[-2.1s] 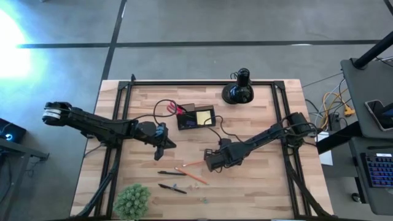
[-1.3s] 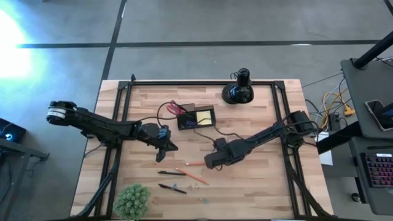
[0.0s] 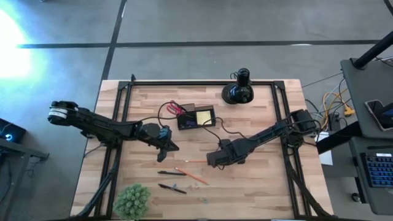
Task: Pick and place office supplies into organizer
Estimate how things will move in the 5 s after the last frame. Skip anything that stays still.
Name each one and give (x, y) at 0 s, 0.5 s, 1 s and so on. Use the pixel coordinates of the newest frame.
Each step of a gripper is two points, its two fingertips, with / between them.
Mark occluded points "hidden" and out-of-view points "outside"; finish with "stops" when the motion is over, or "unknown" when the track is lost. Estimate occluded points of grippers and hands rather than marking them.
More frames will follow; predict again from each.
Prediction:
orange pencil: (202, 161) (202, 161) (202, 161) (202, 161) (202, 161) (202, 161) (202, 161) (202, 160) (201, 149) (199, 139) (195, 128)
robot's left gripper: (180, 149)/(180, 149) (182, 153)/(182, 154) (187, 159)/(186, 162) (186, 162)/(186, 165) (187, 160)/(187, 164) (188, 161)/(188, 164) (188, 162)/(188, 163) (188, 161)/(188, 161) (190, 156)/(190, 157) (189, 146)/(189, 146) (181, 131)/(181, 131)
robot's right gripper: (220, 161)/(220, 161) (220, 161)/(220, 161) (220, 160)/(220, 160) (220, 160)/(220, 160) (220, 160)/(220, 160) (219, 160)/(220, 160) (219, 160)/(219, 160) (217, 156)/(217, 156) (222, 136)/(222, 136) (226, 127)/(226, 127) (225, 123)/(225, 123)

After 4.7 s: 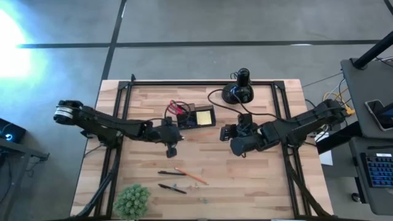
orange pencil: (199, 135) (192, 123) (184, 112) (183, 110) (186, 112) stops
robot's left gripper: (185, 139)/(185, 139) (177, 126)/(177, 126) (164, 115)/(164, 115) (160, 112)/(160, 113) (169, 112)/(169, 112) (174, 112)/(174, 114) (172, 109)/(172, 112) (164, 104)/(165, 108) (161, 126)/(161, 129) (160, 156)/(159, 160) (165, 176)/(163, 179)
robot's right gripper: (226, 125)/(226, 125) (225, 122)/(225, 122) (226, 121)/(226, 121) (226, 120)/(226, 120) (226, 121)/(226, 121) (226, 121)/(226, 121) (226, 121)/(226, 121) (226, 121)/(226, 121) (224, 131)/(224, 131) (221, 156)/(221, 156) (219, 169)/(219, 169)

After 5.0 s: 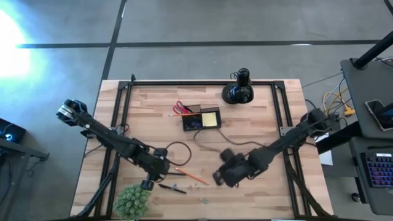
robot's left gripper: (165, 176)/(163, 179) (159, 173)/(157, 177) (154, 165)/(153, 168) (156, 164)/(155, 168) (156, 165)/(156, 169) (157, 165)/(156, 169) (157, 165)/(156, 169) (163, 166)/(162, 170) (177, 168)/(174, 174) (180, 165)/(178, 171) (180, 167)/(178, 171)
robot's right gripper: (219, 169)/(219, 169) (205, 188)/(205, 186) (205, 189)/(208, 184) (210, 182)/(210, 182) (210, 189)/(210, 189) (207, 183)/(207, 183) stops

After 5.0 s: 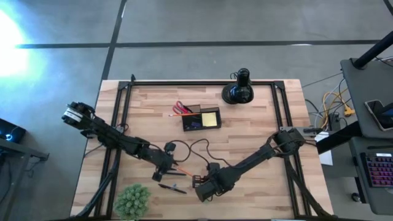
orange pencil: (192, 175) (192, 175) (191, 175) (190, 174) (184, 162) (175, 126) (182, 118) (187, 114) (188, 113) (185, 112) (184, 112)
robot's left gripper: (180, 167)/(178, 171) (179, 166)/(177, 169) (179, 167)/(178, 170) (178, 168)/(178, 169) (174, 160)/(174, 160) (161, 120)/(161, 120) (164, 109)/(164, 110) (170, 105)/(170, 105) (172, 104)/(171, 105) (168, 100)/(168, 100) (172, 110)/(172, 111)
robot's right gripper: (207, 182)/(207, 182) (207, 182)/(207, 182) (207, 182)/(207, 182) (206, 181)/(206, 181) (218, 159)/(218, 159) (219, 156)/(219, 156) stops

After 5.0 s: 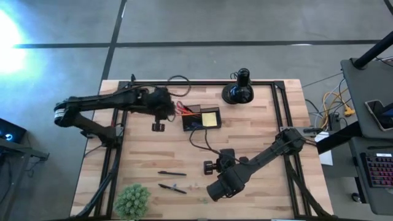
robot's left gripper: (172, 110)/(172, 111) (168, 111)/(169, 117) (171, 112)/(172, 119) (174, 113)/(174, 116) (174, 114)/(174, 114) (169, 108)/(169, 108) (174, 104)/(174, 104) (173, 109)/(173, 109) (176, 110)/(175, 111) (174, 107)/(172, 113) (161, 127)/(159, 136)

